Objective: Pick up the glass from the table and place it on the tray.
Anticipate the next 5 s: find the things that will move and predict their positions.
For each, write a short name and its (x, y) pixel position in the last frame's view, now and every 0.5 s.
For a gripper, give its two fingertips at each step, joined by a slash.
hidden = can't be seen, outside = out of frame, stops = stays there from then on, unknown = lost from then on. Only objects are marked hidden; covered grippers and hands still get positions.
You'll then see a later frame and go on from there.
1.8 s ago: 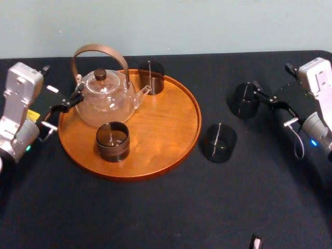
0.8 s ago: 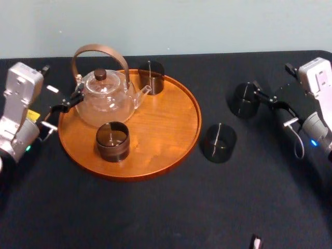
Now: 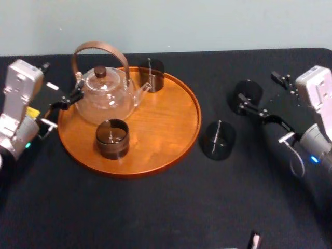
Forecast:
robot's right gripper: (242, 95)/(272, 75) (227, 119)/(256, 100) (217, 134)/(245, 116) (216, 141)/(243, 122) (214, 145)/(240, 128) (213, 148)/(239, 131) (210, 150)/(235, 133) (206, 147)/(230, 130) (199, 144)/(223, 126) stops

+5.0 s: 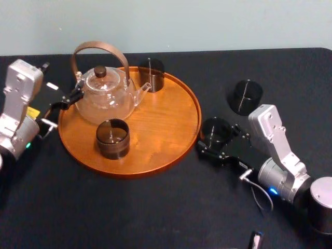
smoky dark glass: (215, 136) (216, 123) (189, 119) (164, 117) (159, 122) (153, 128) (152, 131) (152, 131) (151, 134) stops
robot's right gripper: (201, 142)/(222, 126) (200, 130)/(222, 113) (172, 126)/(194, 107) (150, 126)/(170, 106) (142, 131)/(161, 110) (139, 137)/(158, 117) (138, 140)/(157, 120) (139, 139)/(158, 120) (138, 140)/(159, 119) (141, 146)/(161, 125) (163, 148)/(186, 127)

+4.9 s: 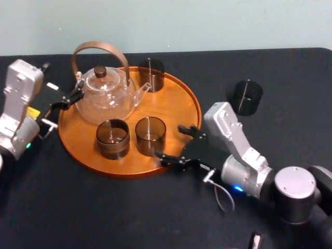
robot's right gripper: (156, 150)/(178, 129) (196, 137)/(220, 119) (228, 126)/(255, 112) (244, 116)/(272, 105) (247, 109)/(275, 98) (240, 102)/(267, 91) (237, 99)/(263, 87) (235, 96)/(261, 85) stops

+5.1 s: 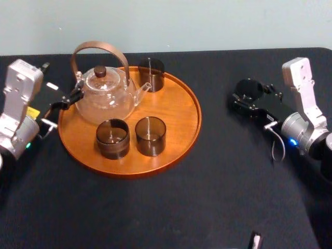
smoky dark glass: (247, 96) (236, 90) (215, 87) (196, 87) (183, 89) (172, 93) (170, 97) (170, 99) stops
robot's right gripper: (235, 95)/(258, 85) (225, 90)/(248, 77) (202, 88)/(225, 73) (179, 88)/(200, 72) (168, 90)/(188, 74) (160, 96)/(179, 79) (159, 100)/(178, 83) (159, 101)/(178, 84) (158, 102)/(179, 83) (161, 105)/(182, 87) (172, 109)/(194, 91)

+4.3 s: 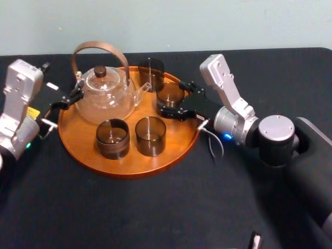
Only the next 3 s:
robot's right gripper: (159, 102)/(180, 85) (166, 110)/(187, 92) (189, 104)/(212, 87) (225, 88)/(251, 74) (228, 87)/(255, 72) (231, 88)/(258, 74) (241, 91)/(270, 77)

